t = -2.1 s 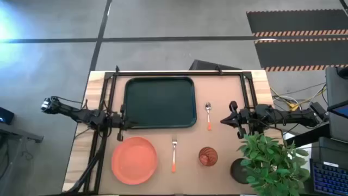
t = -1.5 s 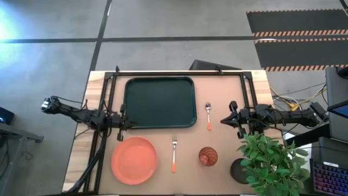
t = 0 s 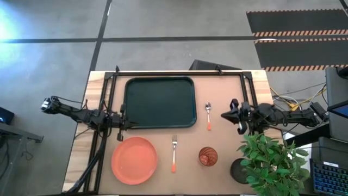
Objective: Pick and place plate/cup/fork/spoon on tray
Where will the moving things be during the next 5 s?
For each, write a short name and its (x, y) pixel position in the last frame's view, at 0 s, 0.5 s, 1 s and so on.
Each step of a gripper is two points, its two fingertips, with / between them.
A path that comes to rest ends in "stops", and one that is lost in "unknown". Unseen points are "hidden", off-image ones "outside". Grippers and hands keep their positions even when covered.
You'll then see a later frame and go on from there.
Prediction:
robot's left gripper: (140, 125)/(140, 125) (140, 125)/(140, 125) (140, 121)/(140, 121) (130, 97)/(130, 97) (126, 93)/(126, 93) (121, 86)/(121, 88) (119, 82)/(122, 87) (130, 115)/(132, 118) (131, 133)/(134, 136) (130, 138)/(131, 142) (127, 139)/(129, 143)
robot's right gripper: (221, 117)/(221, 117) (223, 103)/(223, 103) (224, 103)/(224, 103) (224, 101)/(224, 101) (224, 101)/(224, 101) (227, 98)/(227, 98) (241, 84)/(241, 80) (237, 79)/(238, 74) (228, 82)/(230, 76) stops

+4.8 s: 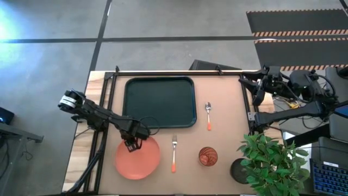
orange plate: (137, 157) (141, 158) (150, 153) (149, 109) (149, 103) (150, 107) (152, 108) (150, 108) (152, 108) stops
robot's left gripper: (127, 138)/(128, 142) (131, 140)/(132, 143) (136, 139)/(136, 139) (131, 104)/(131, 104) (129, 99)/(129, 99) (133, 106)/(133, 106) (134, 108)/(134, 108) (132, 109)/(132, 109) (132, 104)/(137, 105) (139, 94)/(143, 95) (139, 84)/(142, 86)
robot's right gripper: (228, 82)/(230, 77) (227, 82)/(229, 77) (227, 82)/(229, 77) (227, 82)/(229, 77) (224, 83)/(226, 78) (217, 86)/(219, 81) stops

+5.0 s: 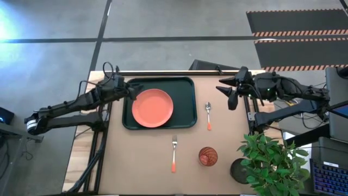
translucent red cup: (208, 156) (208, 156) (208, 156) (208, 156) (208, 156) (208, 156) (208, 156) (207, 156) (205, 155) (199, 149) (181, 122)
robot's right gripper: (217, 86)/(220, 81) (217, 82)/(219, 76) (219, 90)/(223, 85) (213, 101)/(217, 98) (205, 115)/(209, 112) (195, 120)/(198, 117) (215, 138)/(218, 135) (212, 148)/(215, 144) (206, 155)/(208, 150) (202, 149)/(202, 149) (188, 114)/(188, 114)

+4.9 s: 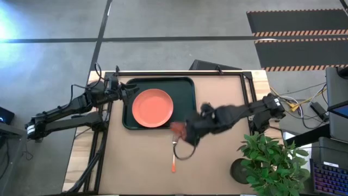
translucent red cup: (181, 130) (182, 90) (184, 82) (185, 84) (185, 84) (185, 85) (185, 86) (184, 86) (183, 84) (185, 83) (186, 83)
robot's right gripper: (191, 126)/(191, 126) (189, 72)/(189, 72) (187, 78)/(187, 78) (190, 78)/(190, 78) (189, 79)/(189, 79) (189, 80)/(189, 80) (188, 81)/(188, 80) (187, 81)/(188, 81) (184, 77)/(187, 76) (193, 77)/(196, 75) (196, 97)/(199, 95)

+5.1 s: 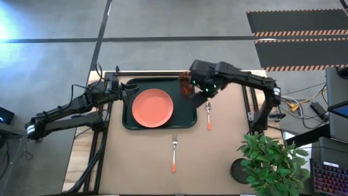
orange plate: (153, 108) (153, 108) (153, 108) (153, 108) (153, 108) (153, 108) (153, 108) (153, 108) (155, 108) (159, 108) (163, 108)
spoon with orange handle: (208, 116) (208, 116) (208, 116) (208, 116) (209, 116) (207, 114) (199, 109) (190, 104) (187, 104) stops
robot's left gripper: (136, 85)/(139, 88) (137, 87)/(139, 90) (138, 88)/(140, 91) (138, 88)/(140, 91) (138, 88)/(139, 91) (138, 88)/(139, 91) (131, 96)/(134, 99) (128, 101)/(128, 101) (130, 104)/(130, 104) (142, 101)/(142, 101) (138, 101)/(138, 101)
robot's right gripper: (200, 100)/(203, 98) (200, 120)/(203, 118) (202, 118)/(205, 117) (203, 115)/(207, 114) (205, 115)/(206, 115) (203, 112)/(203, 112) (197, 108)/(197, 108) (187, 97)/(187, 97) (185, 100)/(185, 100) stops

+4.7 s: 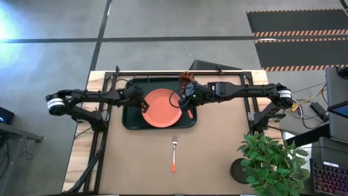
spoon with orange handle: (187, 105) (187, 105) (187, 105) (187, 105) hidden hidden (141, 109) (141, 109) (140, 112) (144, 107) (144, 108)
robot's left gripper: (143, 102)/(143, 102) (138, 101)/(138, 101) (145, 101)/(145, 101) (143, 101)/(143, 101) (125, 95)/(125, 95) (123, 92)/(123, 92) stops
robot's right gripper: (184, 100)/(184, 100) (184, 100)/(184, 100) (184, 100)/(184, 100) (184, 100)/(184, 100) (167, 101)/(167, 101) (145, 102)/(145, 102) (141, 103)/(141, 103) (140, 104)/(140, 104) (140, 108)/(140, 108) (143, 104)/(143, 104) (143, 104)/(143, 104)

